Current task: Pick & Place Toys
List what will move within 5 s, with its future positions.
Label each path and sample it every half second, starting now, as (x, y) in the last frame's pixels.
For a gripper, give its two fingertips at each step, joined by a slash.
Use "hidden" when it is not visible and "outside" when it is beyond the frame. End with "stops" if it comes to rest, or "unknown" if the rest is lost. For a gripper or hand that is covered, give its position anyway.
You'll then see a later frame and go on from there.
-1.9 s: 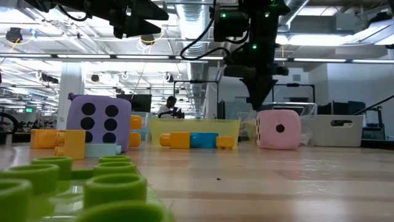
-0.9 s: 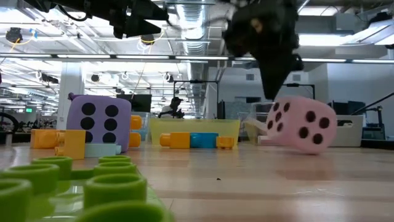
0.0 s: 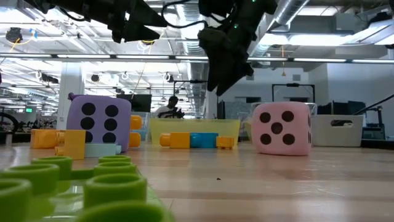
blue block: (204, 140) (204, 140) (204, 140) (204, 140) (202, 140) (205, 136) (219, 125) (239, 135) (247, 141) stops
small orange brick: (225, 142) (225, 142) (225, 142) (225, 142) (225, 142) (228, 143) (234, 143) stops
robot's left gripper: (160, 36)/(167, 24) (160, 36)/(167, 24) (159, 38)/(166, 27) (158, 40)/(166, 29) (159, 39)/(166, 29) (158, 39)/(166, 28) (158, 28)/(167, 13) (143, 26)/(148, 5) (130, 72)/(133, 64) (102, 99)/(108, 95) (62, 112)/(69, 112)
robot's right gripper: (210, 90)/(217, 95) (196, 83)/(213, 95) (192, 122)/(210, 128) (202, 146)/(220, 146) (200, 147)/(214, 146) (199, 145)/(206, 144) (209, 103)/(213, 103) (220, 46)/(221, 46) (259, 50)/(262, 48) (255, 46)/(268, 38) (263, 65)/(279, 54)

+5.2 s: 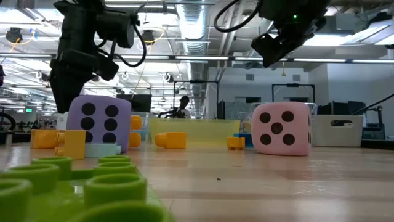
orange block: (46, 139) (46, 139) (46, 139) (53, 139) (77, 130) (104, 118) (131, 107) (137, 112) (139, 120) (139, 123) (139, 123)
robot's left gripper: (62, 113)/(68, 112) (58, 124)/(64, 124) (43, 142)/(49, 146) (45, 148)/(48, 151) (66, 139)/(71, 138) (107, 101)/(121, 96) (124, 95)/(140, 91) (140, 93)/(152, 77) (149, 77)/(157, 54) (155, 89)/(162, 70) (164, 61)/(160, 38)
robot's right gripper: (264, 65)/(280, 55) (263, 63)/(278, 53) (261, 62)/(277, 52) (261, 62)/(277, 52) (260, 61)/(276, 51) (258, 58)/(274, 49) (257, 57)/(273, 47) (256, 55)/(273, 46) (254, 49)/(270, 39) (244, 49)/(260, 39) (246, 56)/(259, 47)

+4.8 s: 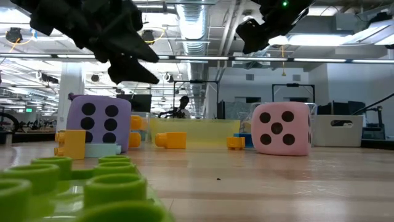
pink plush die: (281, 128) (281, 128) (281, 128) (281, 128) (281, 128) (270, 128) (249, 126) (208, 126) stops
robot's left gripper: (158, 80)/(158, 60) (168, 55)/(167, 40) (175, 40)/(177, 22) (177, 45)/(184, 29) (177, 48)/(185, 31) (182, 69)/(190, 53) (182, 69)/(191, 51) (183, 68)/(190, 51) (175, 84)/(182, 71) (175, 84)/(182, 71) (160, 104)/(164, 96)
robot's right gripper: (244, 52)/(260, 42) (253, 39)/(264, 33) (297, 47)/(307, 43) (320, 82)/(316, 91) (329, 97)/(317, 103) (322, 115)/(314, 118) (270, 98)/(257, 107) (251, 106)/(239, 119) (251, 98)/(250, 108) (256, 110)/(257, 118) (256, 109)/(255, 119)

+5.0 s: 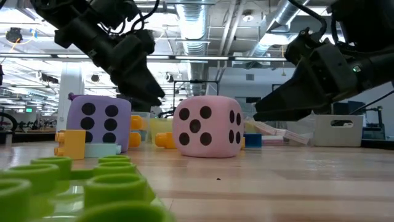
pink plush die: (208, 126) (208, 126) (199, 126) stops
purple plush die: (98, 124) (98, 124) (104, 118) (96, 115) (94, 115) (96, 114) (100, 113) (82, 116) (65, 119) (54, 121) (54, 121)
orange square block: (71, 144) (71, 144) (66, 145) (50, 146) (48, 146) (47, 146) (47, 146) (32, 148) (18, 149) (9, 150) (9, 150)
light blue block: (102, 150) (102, 150) (101, 152) (97, 155) (96, 155) (96, 155) (96, 155) (92, 157) (88, 158) stops
large orange studded block: (127, 131) (127, 131) (127, 131) (125, 131) (124, 131) (124, 131) (124, 131) (120, 131) (116, 130) stops
robot's left gripper: (160, 104)/(164, 96) (156, 104)/(158, 94) (169, 119)/(170, 119) (166, 118)/(166, 118) (167, 116)/(167, 116) (162, 125)/(162, 125) (163, 126)/(163, 126) (159, 126)/(159, 126) (160, 117)/(160, 117) (163, 115)/(163, 115) (167, 110)/(167, 110)
robot's right gripper: (256, 109)/(255, 119) (231, 121)/(233, 122) (216, 118)/(224, 119) (215, 121)/(225, 123) (219, 121)/(224, 127) (227, 127)/(231, 130) (226, 115)/(234, 128) (225, 108)/(232, 123) (225, 108)/(232, 123) (223, 108)/(231, 119) (219, 102)/(226, 114)

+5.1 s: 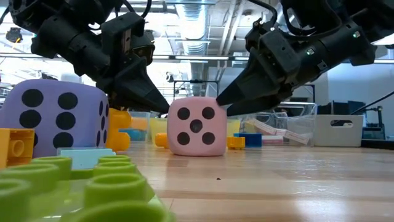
pink plush die: (197, 126) (196, 126) (194, 126) (198, 105) (228, 49) (236, 62) (231, 86) (220, 93) (212, 101) (208, 101) (202, 87)
robot's left gripper: (167, 110)/(167, 110) (168, 110)/(168, 110) (165, 114)/(165, 114) (168, 82)/(168, 82) (168, 32)/(168, 32) (167, 50)/(167, 50) (159, 71)/(159, 71) (158, 69)/(158, 69) (160, 63)/(160, 63) (158, 68)/(158, 68) (157, 70)/(157, 70)
robot's right gripper: (218, 103)/(226, 114) (201, 113)/(211, 123) (188, 121)/(205, 122) (194, 103)/(211, 105) (217, 46)/(241, 51) (225, 60)/(249, 62) (224, 84)/(244, 86) (216, 93)/(231, 96) (207, 102)/(216, 100) (209, 105)/(215, 102) (202, 85)/(210, 81)

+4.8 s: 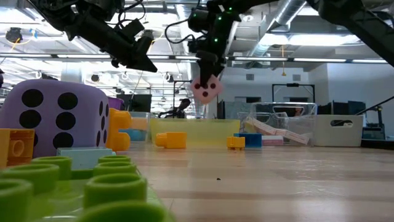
pink plush die: (206, 88) (195, 85) (192, 73) (198, 89) (193, 88) (190, 86) (187, 85) (192, 88) (196, 90) (193, 89) (193, 88)
robot's left gripper: (157, 70)/(157, 70) (157, 70)/(157, 70) (158, 70)/(158, 70) (158, 70)/(158, 70) (158, 69)/(158, 69) (158, 68)/(158, 68) (159, 67)/(159, 67) (159, 67)/(159, 67) (159, 66)/(159, 66) (176, 64)/(176, 64) (183, 76)/(183, 76)
robot's right gripper: (202, 87)/(209, 85) (192, 80)/(199, 86) (189, 65)/(196, 79) (193, 85)/(202, 88) (190, 84)/(197, 89) (186, 82)/(195, 87) (183, 77)/(191, 86) (189, 84)/(194, 87) (194, 87)/(199, 87) (190, 85)/(194, 85) (189, 85)/(193, 85)

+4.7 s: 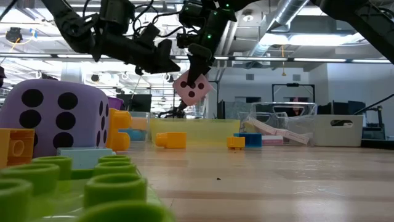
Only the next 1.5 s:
robot's left gripper: (180, 69)/(180, 69) (181, 87)/(181, 87) (177, 81)/(177, 81) (184, 67)/(184, 67)

